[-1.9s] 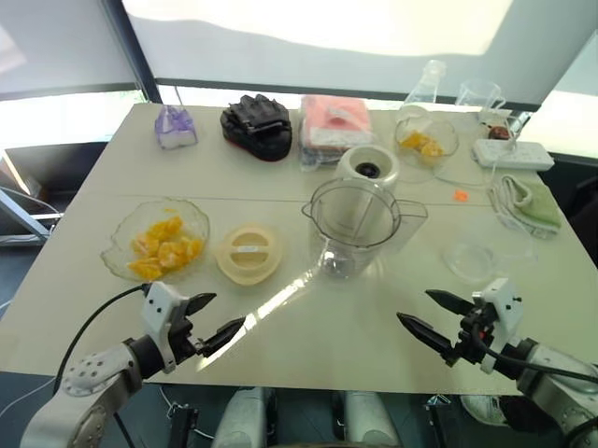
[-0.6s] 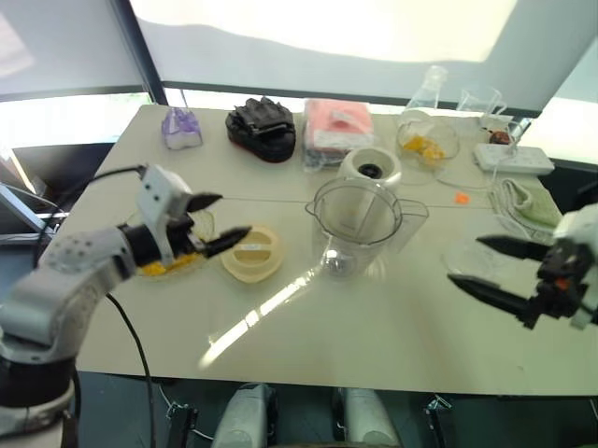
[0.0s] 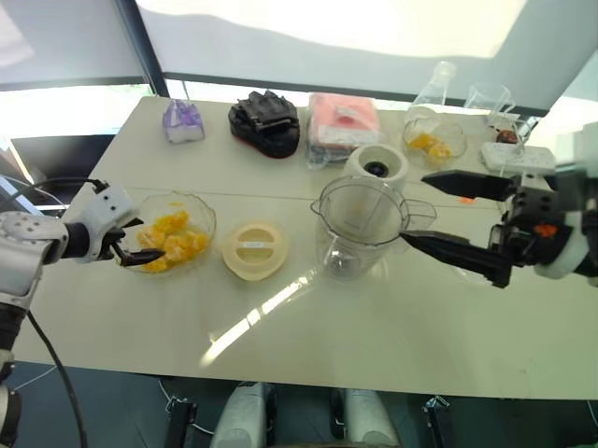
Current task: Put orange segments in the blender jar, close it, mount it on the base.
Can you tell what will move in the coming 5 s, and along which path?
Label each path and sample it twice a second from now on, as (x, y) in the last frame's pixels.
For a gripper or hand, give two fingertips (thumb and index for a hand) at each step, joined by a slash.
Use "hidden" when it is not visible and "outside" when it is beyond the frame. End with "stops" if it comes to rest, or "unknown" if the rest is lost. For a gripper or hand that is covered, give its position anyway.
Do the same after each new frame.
peeled orange segment: (187, 244) (187, 244) (187, 244) (187, 244) (187, 244) (187, 244) (187, 244) (187, 244) (187, 244) (183, 231) (179, 197)
left gripper: (165, 252)/(145, 222) (163, 255)/(152, 225) (173, 260)/(165, 231) (175, 254)/(168, 233) (172, 219)/(168, 206) (163, 227)/(162, 200) (168, 242)/(166, 206) (184, 256)/(181, 224) (182, 253)/(181, 240) (179, 228)/(178, 221) (174, 185)/(172, 179)
right gripper: (399, 233)/(420, 179) (385, 231)/(410, 179) (384, 222)/(416, 175) (385, 213)/(420, 169) (377, 214)/(410, 172) (364, 224)/(395, 179) (347, 243)/(377, 193) (344, 249)/(376, 199) (346, 249)/(378, 200) (342, 247)/(375, 199) (343, 243)/(375, 197)
human hand: outside outside (553, 138)/(536, 130) (517, 141)/(501, 133) (525, 139)/(514, 130) outside outside outside outside outside outside

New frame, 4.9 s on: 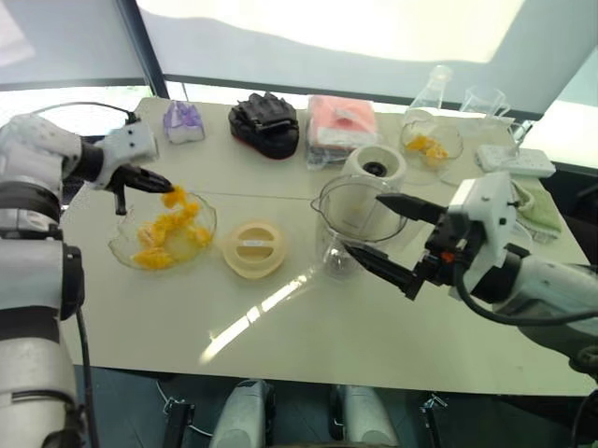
peeled orange segment: (179, 203) (179, 177) (279, 108) (309, 189) (328, 254) (328, 254) (328, 254) (328, 254) (328, 254) (326, 254) (322, 254)
clear plastic measuring cup: (487, 246) (487, 246) (487, 246) (487, 246) (487, 246) (487, 246) (487, 246) (487, 246) (487, 246) (483, 243) (477, 238)
left gripper: (175, 190)/(173, 185) (173, 164)/(170, 158) (283, 87)/(281, 79) (319, 157)/(325, 137) (351, 215)/(364, 178) (326, 215)/(325, 181) (311, 222)/(298, 191) (310, 224)/(294, 195) (309, 227)/(290, 198) (306, 234)/(288, 204) (303, 241)/(286, 211)
right gripper: (343, 244)/(376, 197) (345, 243)/(375, 195) (363, 244)/(396, 203) (372, 239)/(410, 202) (378, 236)/(421, 203) (471, 244)/(526, 229) (533, 254)/(593, 252) (521, 258)/(576, 256) (509, 261)/(559, 260) (502, 260)/(550, 258) (493, 253)/(540, 251)

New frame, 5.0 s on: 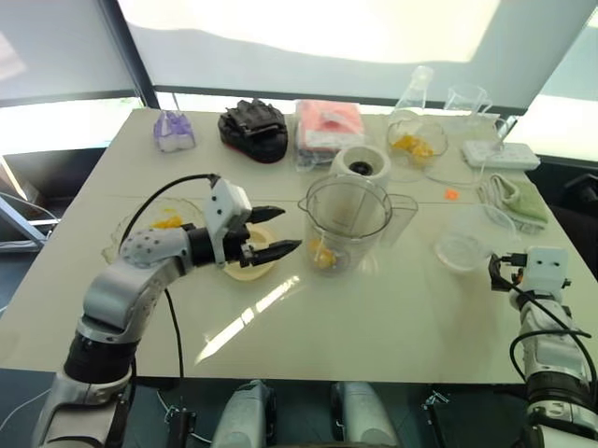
clear plastic measuring cup: (477, 238) (473, 231) (472, 230) (463, 226) (455, 223) (449, 221) (449, 221) (449, 221) (455, 218) (463, 160) (450, 129)
left gripper: (303, 241)/(286, 211) (305, 237)/(288, 207) (305, 235)/(287, 205) (305, 237)/(288, 207) (305, 238)/(288, 208) (306, 239)/(289, 210) (307, 242)/(290, 212) (308, 244)/(291, 214) (304, 243)/(287, 213) (288, 236)/(272, 206) (280, 231)/(264, 202)
right gripper: (493, 253)/(540, 251) (493, 243)/(534, 240) (491, 244)/(525, 238) (485, 245)/(524, 242) (479, 247)/(522, 245) (476, 243)/(522, 243) (473, 237)/(514, 235) (471, 231)/(507, 227) (479, 223)/(497, 220) (499, 154)/(508, 151) (489, 107)/(496, 102)

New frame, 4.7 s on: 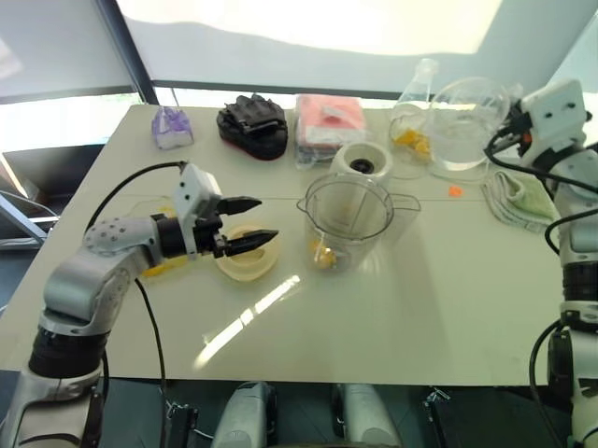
clear plastic measuring cup: (466, 123) (440, 132) (413, 141) (394, 149) (391, 146) (414, 122) (504, 143) (537, 234) (533, 247) (521, 251) (515, 247)
left gripper: (279, 231)/(263, 202) (281, 231)/(264, 202) (283, 231)/(266, 202) (284, 232)/(267, 203) (283, 232)/(266, 203) (285, 222)/(268, 193) (283, 213)/(267, 184) (293, 222)/(276, 192) (300, 231)/(282, 201) (305, 235)/(287, 205) (302, 241)/(286, 211)
right gripper: (510, 110)/(518, 106) (476, 105)/(481, 99) (441, 99)/(445, 91) (416, 96)/(418, 86) (411, 88)/(414, 79) (448, 104)/(455, 97) (545, 156)/(554, 151) (566, 248)/(575, 246) (560, 261)/(571, 260) (539, 269)/(559, 269) (528, 281)/(567, 282)

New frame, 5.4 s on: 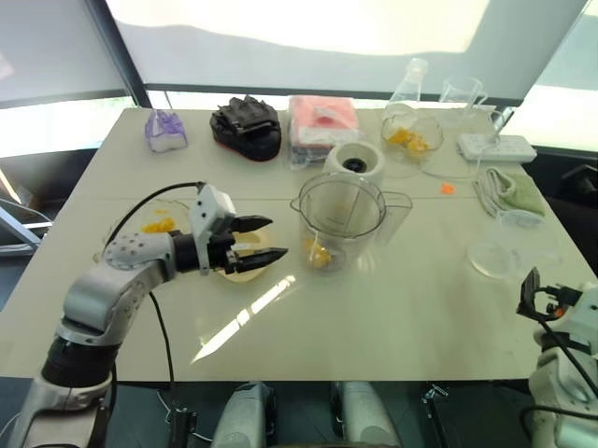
clear plastic measuring cup: (513, 245) (525, 255) stops
cream blender lid: (247, 253) (253, 251) (254, 250) (254, 250) (254, 250) (254, 250) (254, 250) (256, 244) (263, 212) (268, 191) (299, 158)
left gripper: (289, 250)/(273, 220) (255, 237)/(250, 209) (251, 253)/(251, 226) (254, 259)/(255, 233) (257, 259)/(258, 233) (259, 257)/(260, 233) (262, 256)/(263, 233) (267, 246)/(269, 232) (275, 213)/(276, 200) (280, 192)/(280, 180) (311, 161)/(312, 146)
right gripper: (535, 267)/(587, 282) (495, 304)/(545, 299) (443, 261)/(490, 246) (421, 248)/(467, 233) (419, 248)/(465, 234) (420, 247)/(466, 234) (420, 246)/(466, 235) (425, 245)/(472, 235) (425, 263)/(470, 250) (420, 275)/(460, 257) (420, 277)/(457, 257)

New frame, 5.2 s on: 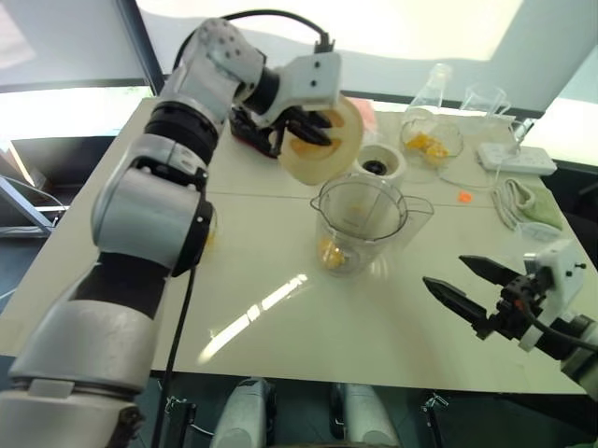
cream blender lid: (320, 139) (365, 160) (371, 192) (367, 205) (362, 214) (361, 214) (359, 215) (363, 213) (370, 213) (370, 213) (366, 207)
left gripper: (331, 144)/(332, 127) (374, 168)/(377, 149) (381, 198)/(388, 180) (377, 211)/(384, 194) (372, 220)/(378, 204) (370, 220)/(375, 204) (368, 220)/(372, 204) (374, 217)/(375, 202) (383, 214)/(381, 201) (384, 216)/(382, 196) (387, 207)/(390, 175)
right gripper: (422, 277)/(459, 257) (406, 269)/(445, 252) (403, 267)/(443, 254) (398, 253)/(438, 240) (394, 240)/(433, 227) (394, 238)/(425, 228) (394, 237)/(417, 229) (401, 236)/(417, 230) (411, 235)/(420, 232) (411, 235)/(420, 232) (408, 231)/(420, 227)

